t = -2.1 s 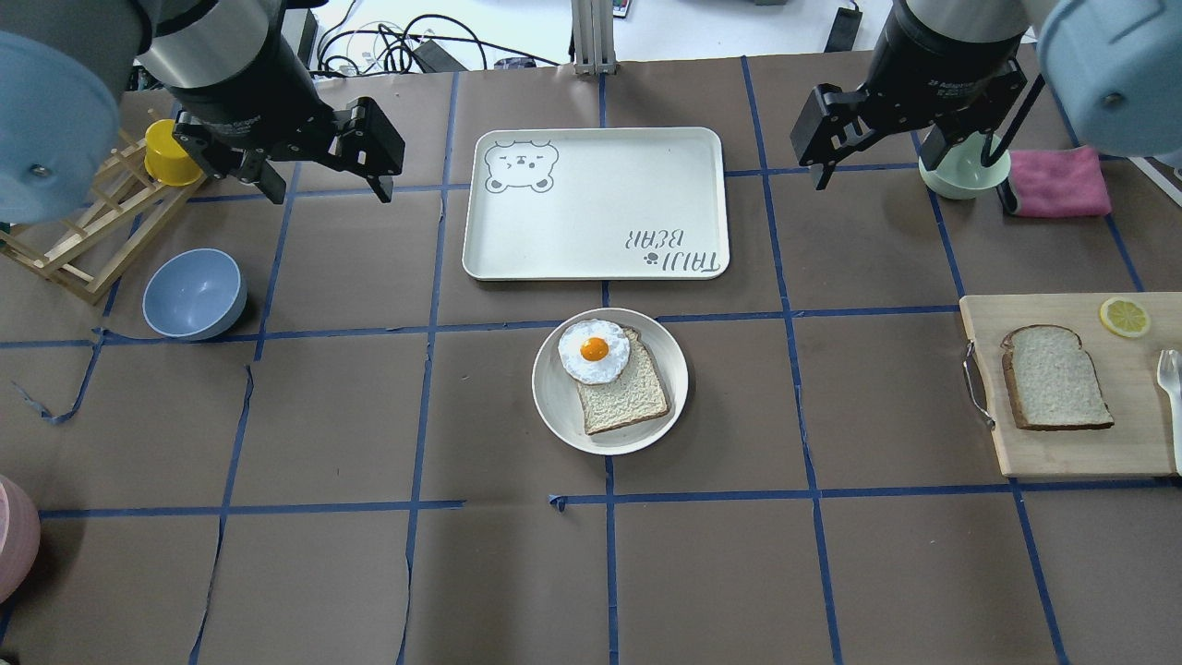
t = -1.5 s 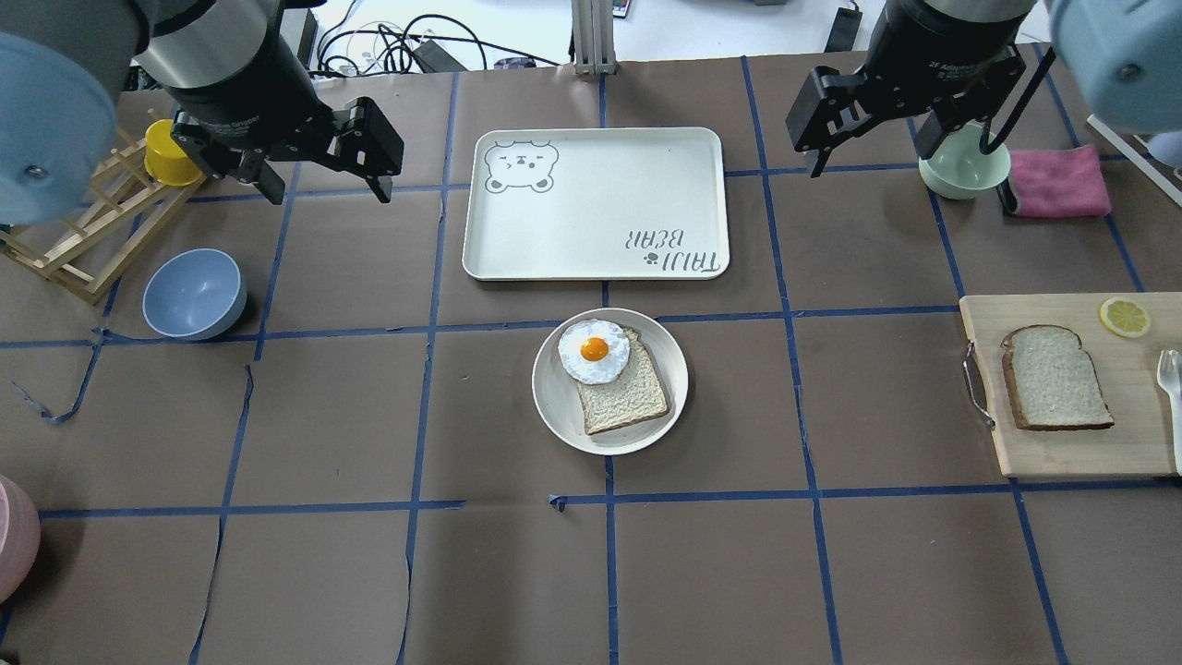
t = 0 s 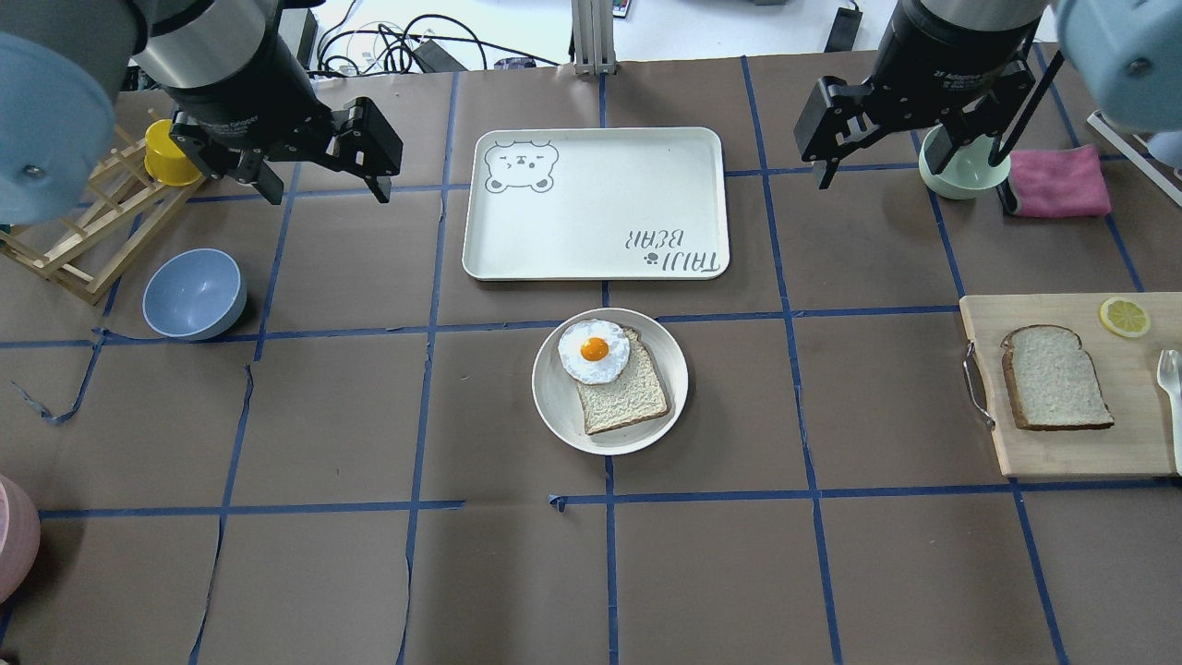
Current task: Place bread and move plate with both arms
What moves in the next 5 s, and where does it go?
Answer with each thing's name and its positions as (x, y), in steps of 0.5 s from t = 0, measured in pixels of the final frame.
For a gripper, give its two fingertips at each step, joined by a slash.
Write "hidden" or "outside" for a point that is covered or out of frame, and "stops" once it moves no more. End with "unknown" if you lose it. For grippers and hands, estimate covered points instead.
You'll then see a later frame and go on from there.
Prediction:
dark-crusted bread slice: (1056, 377) (1056, 377) (1056, 377) (1056, 377) (1056, 377) (1056, 377) (1056, 377) (1060, 377) (1064, 376) (1069, 374) (1035, 344)
robot's left gripper: (284, 197)/(382, 195) (284, 199)/(381, 198) (285, 208)/(382, 210) (279, 207)/(378, 209) (278, 205)/(377, 207) (276, 207)/(376, 209) (277, 214)/(376, 216) (280, 221)/(379, 223) stops
robot's right gripper: (824, 178)/(927, 165) (824, 182)/(927, 169) (885, 215)/(990, 195) (943, 276)/(1042, 264) (992, 354)/(1078, 348) (1000, 380)/(1080, 374) (1001, 383)/(1080, 378) (1008, 391)/(1082, 387) (1025, 397)/(1063, 395) (1046, 391)/(1054, 391) (1069, 342)/(1077, 341)

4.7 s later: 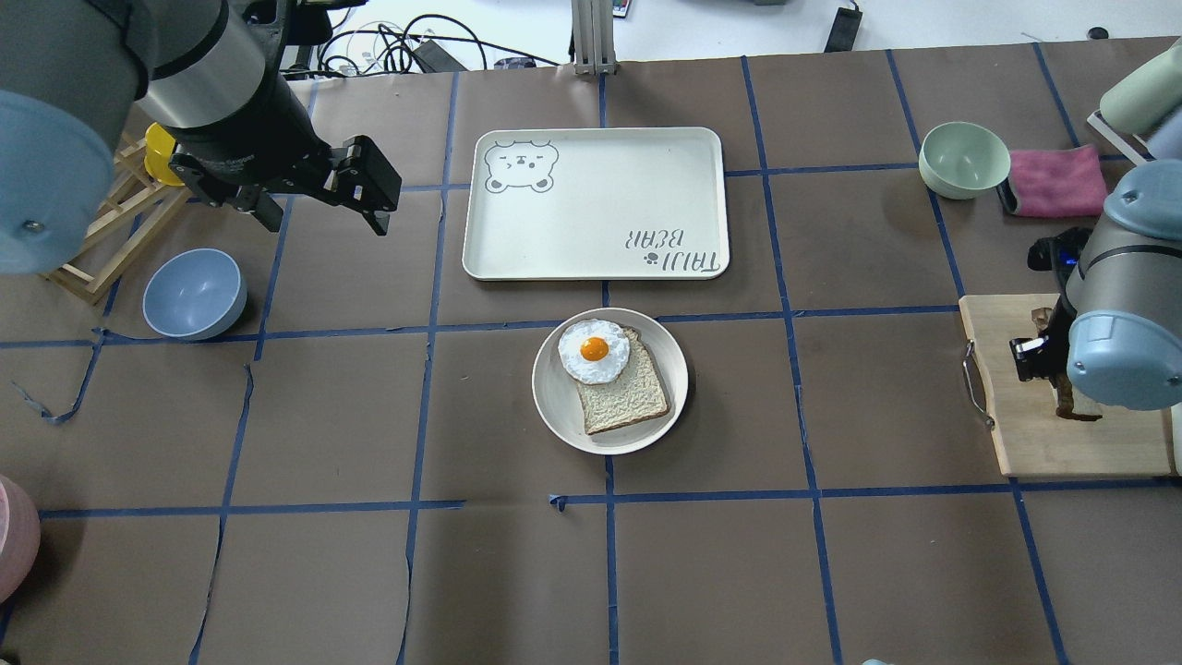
dark-crusted bread slice: (1071, 373) (1007, 321) (900, 314) (765, 335) (646, 353) (641, 358) (640, 364) (635, 369) (624, 368) (613, 366) (608, 366)
robot's left gripper: (284, 225)/(381, 227) (285, 227)/(382, 227) (285, 226)/(382, 226) (286, 225)/(384, 225) (286, 225)/(383, 225) (286, 225)/(383, 225) (286, 225)/(384, 224) (286, 224)/(383, 224) (284, 222)/(381, 223) (290, 224)/(387, 224) (322, 256)/(412, 254)
robot's right gripper: (1057, 379)/(1065, 378) (1044, 305)/(1052, 305) (844, 300)/(851, 300) (685, 322)/(692, 322) (663, 347)/(670, 347) (657, 351)/(663, 352) (658, 360)/(665, 360) (644, 368)/(656, 369) (615, 365)/(667, 369) (582, 311)/(656, 322) (681, 206)/(764, 208)

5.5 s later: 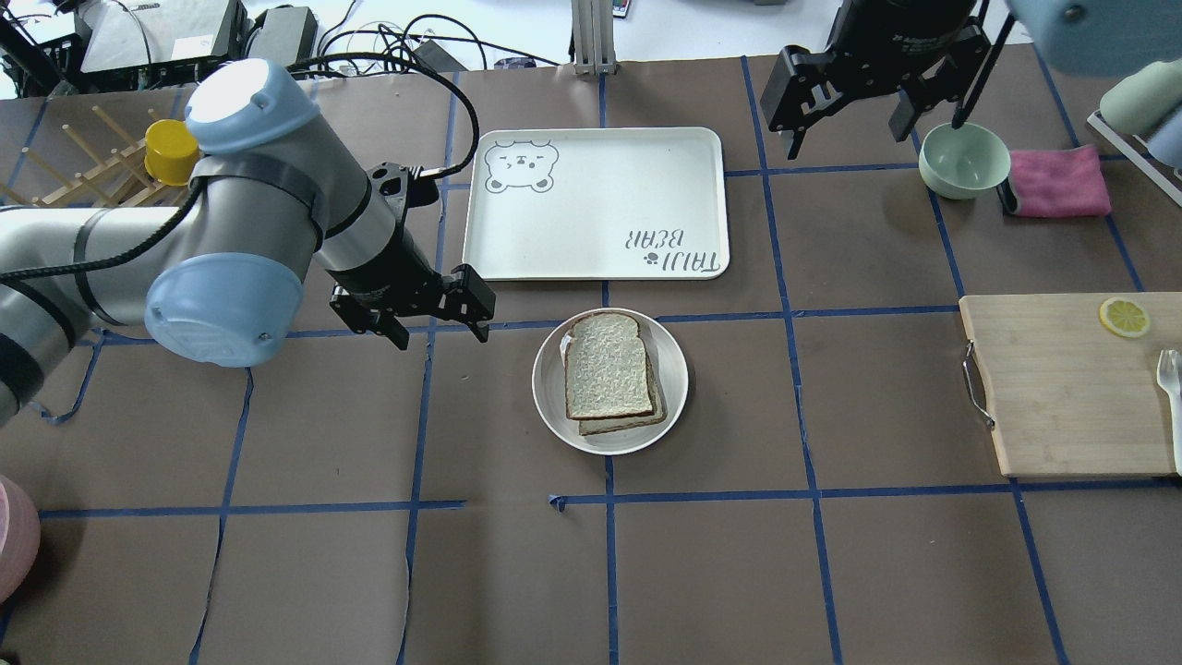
dark-crusted bread slice: (608, 366) (608, 366) (608, 366) (610, 366) (611, 365) (595, 327) (577, 259) (568, 205) (572, 194) (580, 199) (580, 199)
round white plate: (609, 381) (609, 381) (609, 381) (612, 381) (615, 379) (599, 339) (583, 269) (574, 213) (577, 200) stops
pale bread slice: (617, 382) (617, 382) (617, 382) (619, 383) (621, 381) (605, 344) (590, 275) (580, 220) (582, 207) stops
robot's left gripper: (408, 342)/(481, 334) (464, 383)/(528, 366) (493, 391)/(548, 371) (528, 396)/(554, 388) (542, 394)/(545, 393) (527, 362)/(529, 361) (512, 294)/(514, 293) (502, 229)/(504, 228) (511, 226)/(513, 225) (521, 227)/(524, 225) (494, 217)/(534, 189)
robot's right gripper: (791, 150)/(891, 134) (805, 174)/(908, 155) stops

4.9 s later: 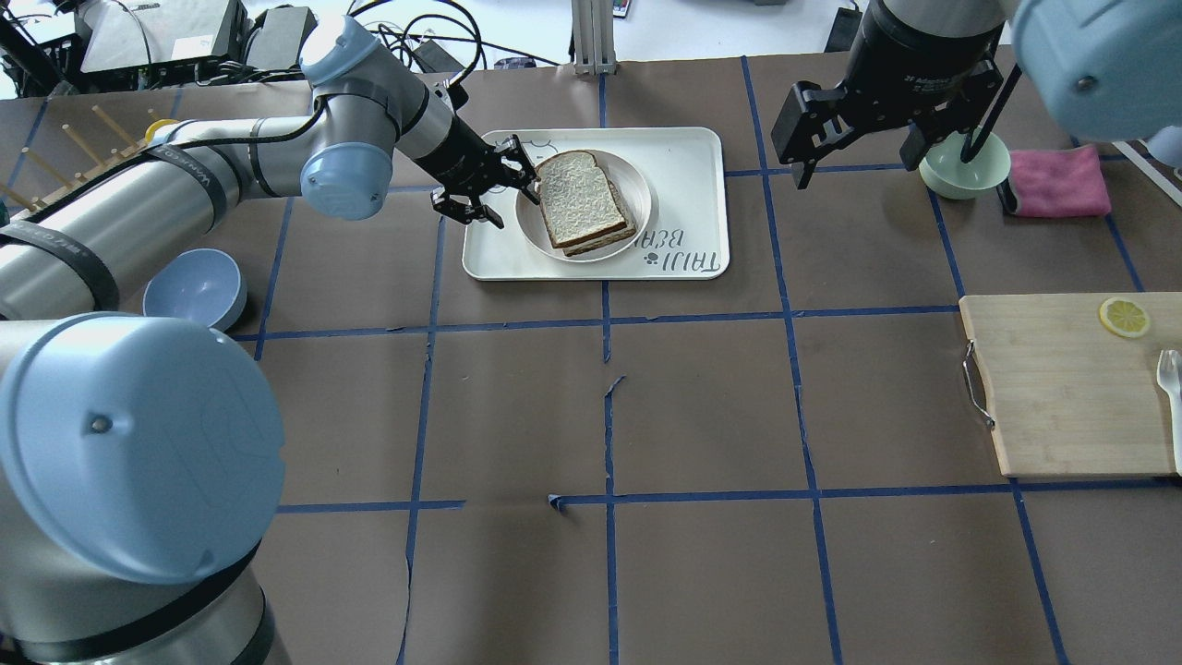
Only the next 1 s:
robot's left gripper: (505, 221)/(532, 202) (458, 216)/(519, 176) (374, 259)/(457, 219)

